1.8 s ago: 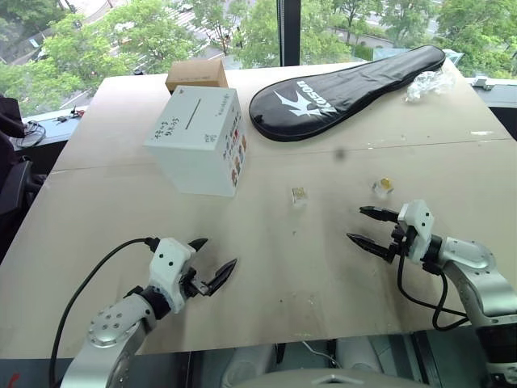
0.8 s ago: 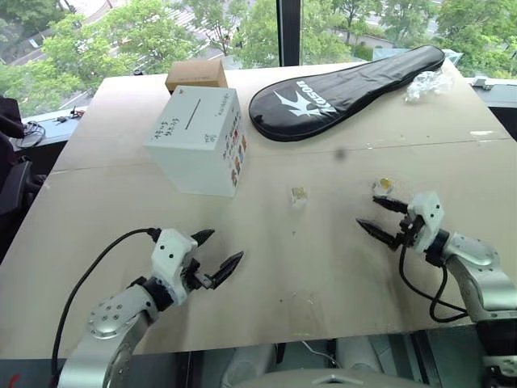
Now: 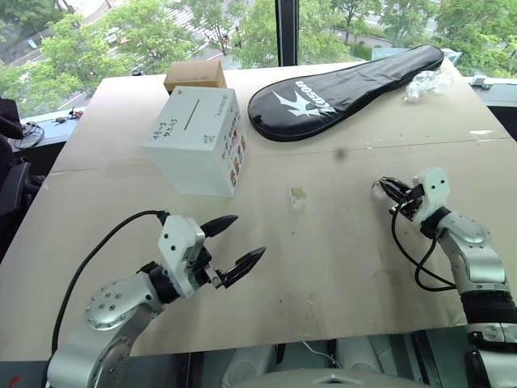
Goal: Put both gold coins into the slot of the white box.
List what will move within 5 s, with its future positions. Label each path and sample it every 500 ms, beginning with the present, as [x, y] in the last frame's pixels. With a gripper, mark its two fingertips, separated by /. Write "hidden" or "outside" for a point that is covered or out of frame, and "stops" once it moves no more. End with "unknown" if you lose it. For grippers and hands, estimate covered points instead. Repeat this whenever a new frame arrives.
gold coin: [384, 183] [340, 165] [299, 149] [277, 142] [273, 141] [247, 129] [208, 114] [179, 114] [170, 119] hidden hidden
gold coin: [299, 193] [298, 193] [294, 192] [292, 192] [292, 192] [292, 192] [291, 192] [290, 192] [290, 192] [290, 192] [285, 192]
left gripper: [238, 216]/[266, 247] [253, 175]/[276, 183] [255, 143]/[267, 140] [258, 134]/[262, 133] [264, 137]/[266, 138] [239, 127]/[242, 129] [201, 112]/[204, 113] [174, 111]/[179, 113] [166, 119]/[170, 120] [157, 123]/[179, 121] [160, 119]/[198, 125]
right gripper: [379, 181]/[383, 177] [335, 160]/[339, 158] [294, 144]/[298, 142] [274, 137]/[277, 135] [269, 135]/[272, 133] [301, 129]/[307, 127] [321, 134]/[330, 120] [299, 152]/[309, 119] [295, 152]/[305, 119] [298, 142]/[311, 110] [284, 165]/[300, 138]

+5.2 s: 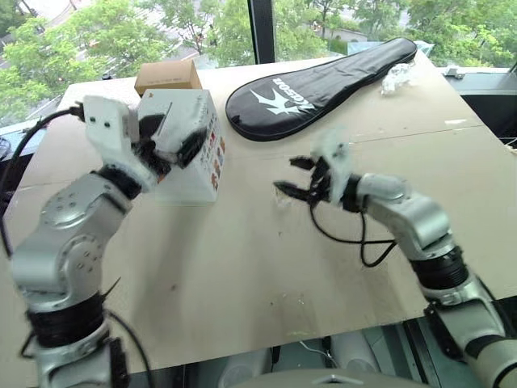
gold coin: [282, 192] hidden hidden hidden hidden [275, 188] [258, 173] [241, 157] [222, 140] [195, 117] [167, 94]
left gripper: [165, 115]/[207, 129] [197, 205]/[223, 233] [199, 201]/[225, 229] [200, 198]/[225, 226] [202, 201]/[228, 229] [205, 197]/[230, 223] [215, 169]/[231, 185] [224, 141]/[233, 148] [218, 118]/[222, 126] [190, 95]/[194, 100] [163, 72]/[167, 75]
right gripper: [273, 183]/[289, 160] [275, 189]/[283, 180] [275, 188]/[284, 177] [272, 189]/[283, 178] [270, 193]/[281, 181] [268, 193]/[277, 183] [252, 179]/[259, 170] [237, 164]/[241, 157] [236, 153]/[242, 143] [248, 143]/[259, 127] [261, 133]/[275, 111]

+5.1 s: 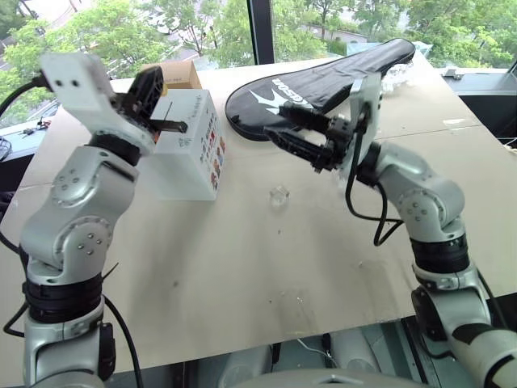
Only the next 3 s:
left gripper: [158, 67]/[162, 70] [146, 101]/[151, 103] [150, 107]/[154, 108] [155, 110]/[160, 112] [157, 113]/[169, 114] [171, 115]/[197, 122] [201, 119]/[231, 135]
right gripper: [263, 131]/[279, 108] [266, 125]/[279, 98] [265, 126]/[279, 99] [264, 127]/[278, 101] [263, 126]/[277, 100] [275, 142]/[288, 118] [293, 167]/[305, 145]

